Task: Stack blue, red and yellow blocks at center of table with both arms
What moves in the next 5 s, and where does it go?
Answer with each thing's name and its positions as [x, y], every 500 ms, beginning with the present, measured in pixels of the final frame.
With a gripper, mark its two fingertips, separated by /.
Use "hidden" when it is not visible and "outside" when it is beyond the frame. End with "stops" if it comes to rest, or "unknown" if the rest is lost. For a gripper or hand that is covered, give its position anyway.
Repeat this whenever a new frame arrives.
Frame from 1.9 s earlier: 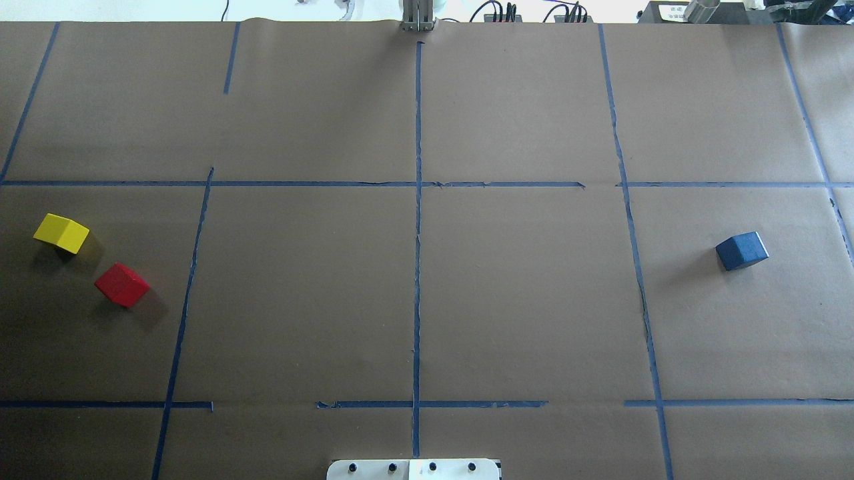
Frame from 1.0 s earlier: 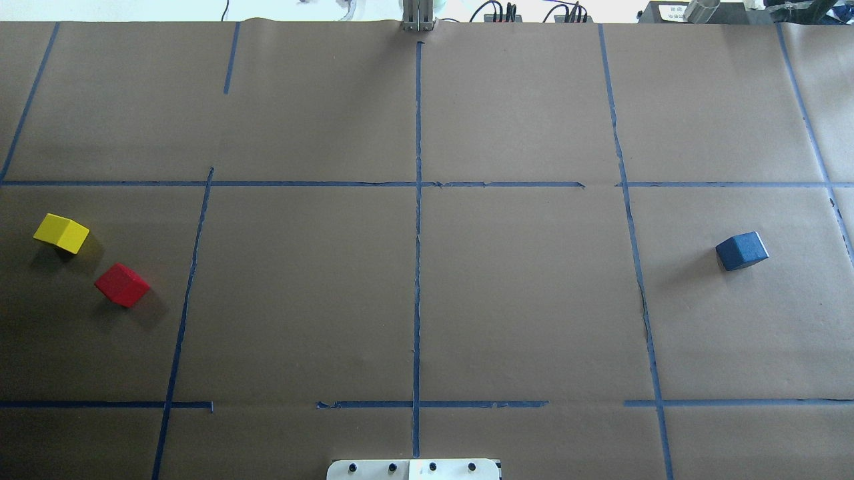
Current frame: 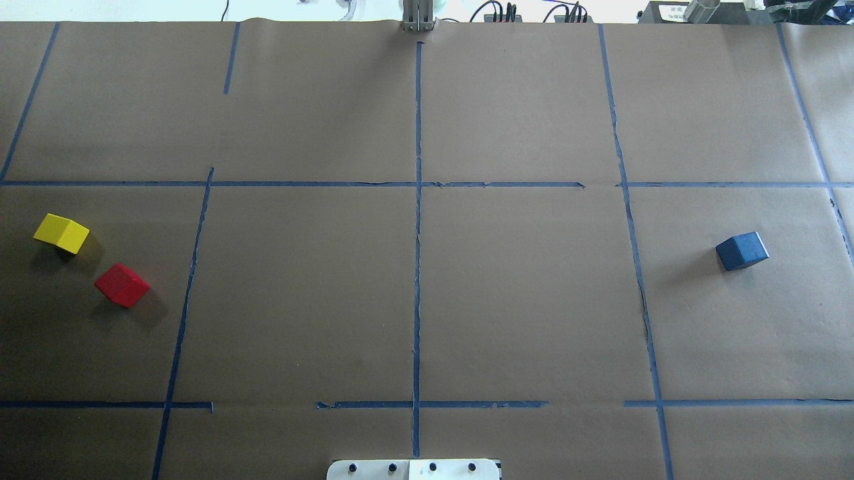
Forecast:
blue block: [742, 251] [742, 251] [742, 251] [742, 251] [742, 251] [707, 231] [597, 222] [465, 234] [432, 242] [424, 256] [419, 264]
robot's right gripper: outside [788, 255]/[833, 244] [742, 263]/[785, 251] [728, 268]/[771, 257] [721, 261]/[758, 252] [703, 244]/[728, 238] [588, 227]/[614, 227] [465, 233]/[493, 236] [415, 244]/[443, 248] [405, 262]/[433, 266] [407, 264]/[435, 268]

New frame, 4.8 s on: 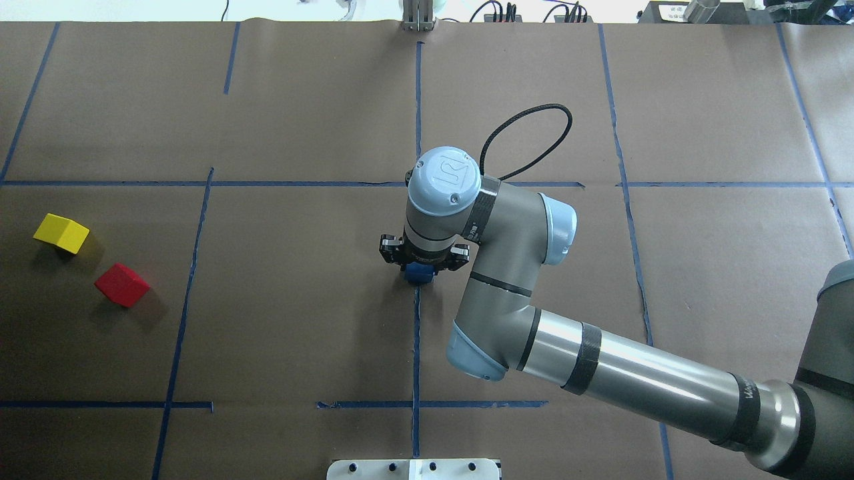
red block: [121, 285] [121, 285] [121, 285] [121, 285] [121, 285] [121, 285] [121, 285] [126, 286] [168, 282] [273, 266] [364, 259]
robot's left gripper: outside outside outside [3, 243]/[42, 259] [99, 255]/[130, 284] [116, 259]/[144, 293] [113, 265]/[142, 298] [117, 279]/[140, 303] [152, 281]/[176, 291] [274, 265]/[304, 270] [387, 259]/[419, 259]
robot's right gripper: [406, 265]/[434, 269] [396, 260]/[442, 265] [426, 235]/[479, 243] [503, 224]/[556, 234] [526, 220]/[580, 230] [531, 219]/[585, 229] [531, 220]/[585, 230] [531, 221]/[585, 231] [531, 219]/[585, 229] [567, 209]/[621, 220] [623, 208]/[679, 216]

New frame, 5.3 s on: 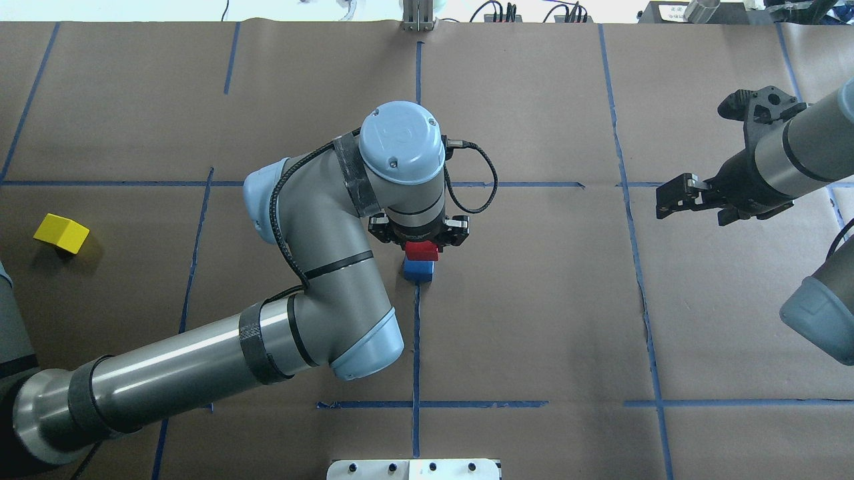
robot's left gripper: [408, 247]/[440, 248] [409, 252]/[439, 255] [407, 254]/[437, 256] [406, 252]/[437, 255] [405, 255]/[437, 259] [400, 251]/[451, 257] [380, 220]/[436, 225] [246, 182]/[297, 199] [63, 150]/[105, 176] [4, 183]/[44, 202] [32, 219]/[71, 233]
robot's right gripper: [655, 212]/[711, 218] [662, 214]/[719, 220] [662, 214]/[719, 220] [661, 215]/[718, 220] [661, 215]/[718, 221] [660, 215]/[717, 221] [660, 214]/[716, 220] [667, 213]/[724, 219] [713, 193]/[770, 199] [765, 187]/[821, 191] [757, 191]/[810, 195]

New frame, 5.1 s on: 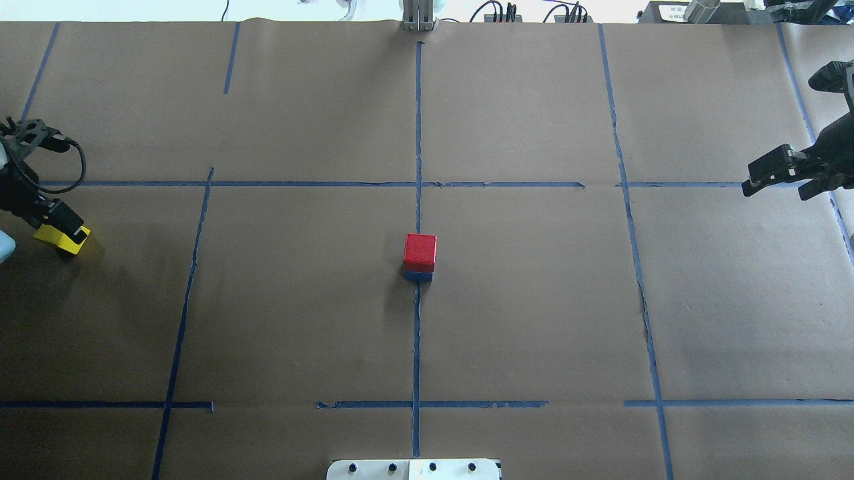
yellow block: [61, 233] [61, 233] [64, 224] [160, 204] [312, 230] [399, 249] [412, 246] [416, 247] [420, 249] [421, 245] [423, 241]
robot's left gripper: [42, 225]/[80, 239] [47, 225]/[86, 241] [60, 222]/[84, 232] [146, 193]/[174, 200] [317, 236]/[349, 237] [385, 248]/[418, 250] [399, 245]/[431, 247] [406, 249]/[438, 251] [406, 249]/[438, 251] [407, 244]/[439, 246] [409, 240]/[441, 243]
robot's right gripper: [750, 191]/[803, 194] [742, 192]/[794, 195] [741, 192]/[793, 196] [740, 190]/[791, 193] [744, 182]/[796, 185] [753, 175]/[804, 178] stops

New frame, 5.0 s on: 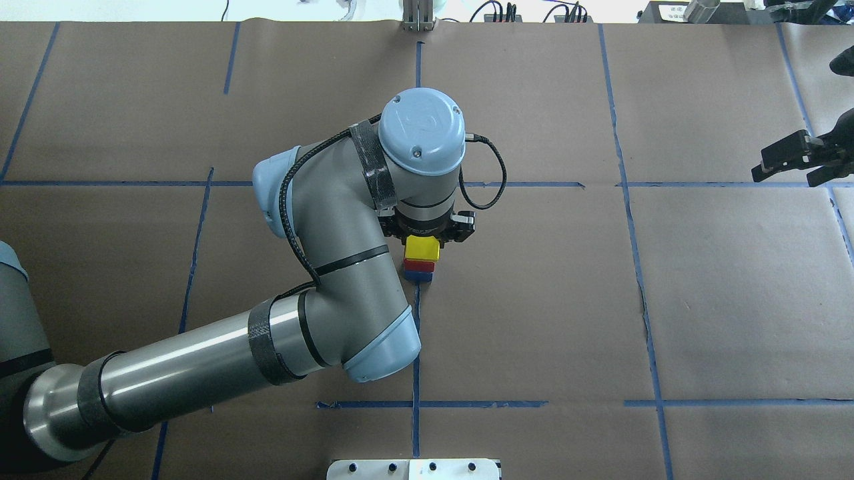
robot's left gripper: [409, 241]/[441, 243] [408, 239]/[440, 242] [399, 237]/[445, 241] [396, 228]/[452, 233] [312, 207]/[372, 212] [119, 192]/[171, 211] outside outside outside outside outside
robot's right gripper: [755, 176]/[807, 181] [756, 177]/[807, 181] [756, 177]/[807, 181] [755, 177]/[806, 181] [783, 157]/[835, 160] outside outside outside outside outside outside

